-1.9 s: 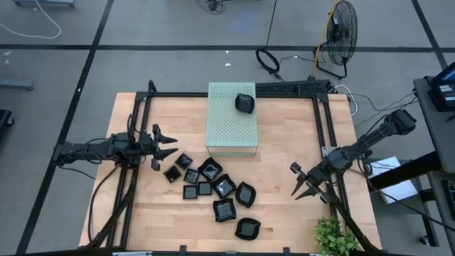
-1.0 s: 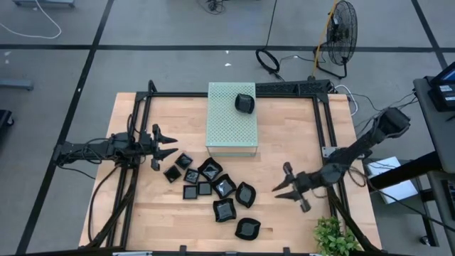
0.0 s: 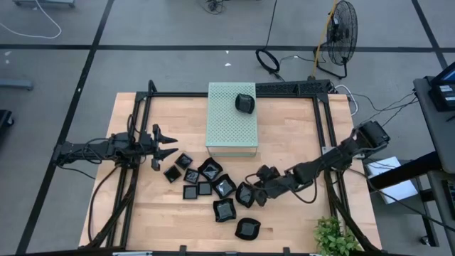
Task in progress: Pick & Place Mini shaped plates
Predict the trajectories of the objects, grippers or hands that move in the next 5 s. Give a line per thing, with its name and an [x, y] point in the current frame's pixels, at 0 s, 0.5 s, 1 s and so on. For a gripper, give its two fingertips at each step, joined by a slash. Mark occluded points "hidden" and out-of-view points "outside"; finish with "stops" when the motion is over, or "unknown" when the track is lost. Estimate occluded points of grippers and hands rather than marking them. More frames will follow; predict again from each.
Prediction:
black rounded mini plate: [245, 194] [246, 194] [247, 196] [247, 196] [248, 197] [247, 197] [237, 187] [226, 152] [232, 110] [243, 102] [245, 103]
robot's right gripper: [250, 189]/[253, 185] [251, 193]/[255, 189] [251, 194]/[254, 189] [252, 193]/[254, 190] [253, 191]/[253, 191] [251, 188]/[251, 188] [239, 177]/[239, 177] [227, 140]/[227, 140] [242, 100]/[242, 100] [251, 93]/[251, 93] [251, 94]/[253, 93]

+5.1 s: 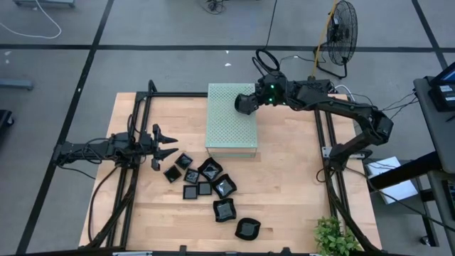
robot's right gripper: [251, 94]/[253, 93] [226, 131]/[227, 126] [238, 200]/[237, 190] [245, 222]/[244, 213] [248, 224]/[248, 215] [248, 225]/[248, 218] [247, 223]/[247, 220] stops

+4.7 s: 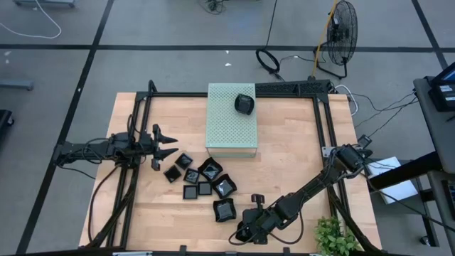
black rounded mini plate: [248, 230] [248, 230] [247, 228] [247, 225] [247, 223] [247, 223] [248, 223] [249, 224] [250, 226] [249, 225] [241, 199]
robot's right gripper: [247, 222]/[247, 221] [247, 222]/[247, 221] [247, 220]/[247, 220] [242, 212]/[242, 211] [250, 208]/[251, 203] [254, 220]/[257, 212] [254, 221]/[257, 213] [252, 222]/[255, 216] [253, 218]/[253, 217] [251, 216]/[251, 216] [243, 191]/[243, 191]

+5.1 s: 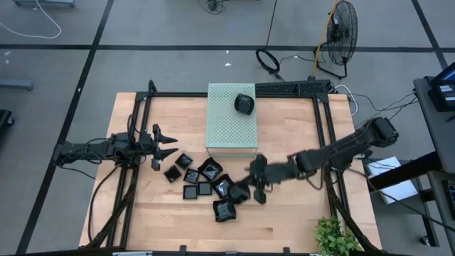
black rounded mini plate: [239, 193] [237, 129] [245, 101] [245, 100] [245, 102] stops
robot's right gripper: [242, 182]/[242, 182] [244, 122]/[244, 122] [256, 93]/[256, 93] [254, 95]/[254, 95] [252, 96]/[253, 95] [247, 103]/[250, 101] [253, 156]/[253, 152] [274, 168]/[273, 165] [277, 165]/[277, 161] [284, 161]/[284, 159] [286, 161]/[286, 160]

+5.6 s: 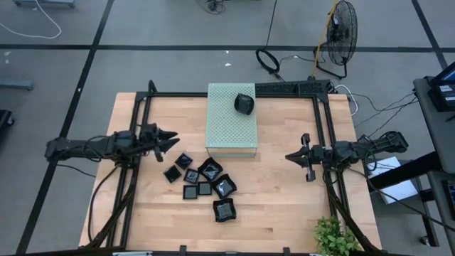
small black square plate: [173, 174] [173, 174] [173, 174] [172, 173] [172, 173] [175, 174] [192, 160] [216, 126] [220, 106] [222, 101] [222, 103]
robot's left gripper: [179, 133]/[180, 139] [184, 157]/[187, 162] [169, 165]/[174, 169] [166, 166]/[170, 171] [169, 168]/[171, 171] [171, 172]/[172, 172] [193, 153]/[193, 153] [219, 110]/[219, 110] [219, 92]/[219, 92] [217, 98]/[218, 98] [217, 99]/[219, 100]

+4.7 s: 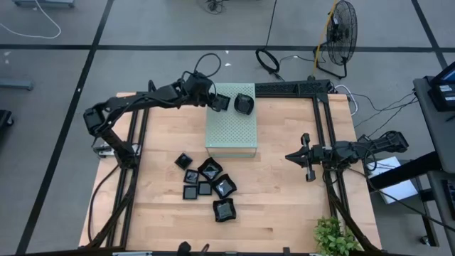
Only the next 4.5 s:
small black square plate: [183, 161] [183, 161] [183, 161] [183, 161] [183, 161] [183, 160] [185, 157] [192, 141] [200, 125] [204, 115]
robot's left gripper: [217, 98]/[218, 98] [211, 100]/[213, 102] [186, 142]/[189, 144] [178, 153]/[184, 158] [175, 156]/[180, 159] [178, 158]/[180, 159] [179, 157]/[180, 158] [183, 145]/[183, 145] [195, 127]/[195, 127] [201, 105]/[201, 105]

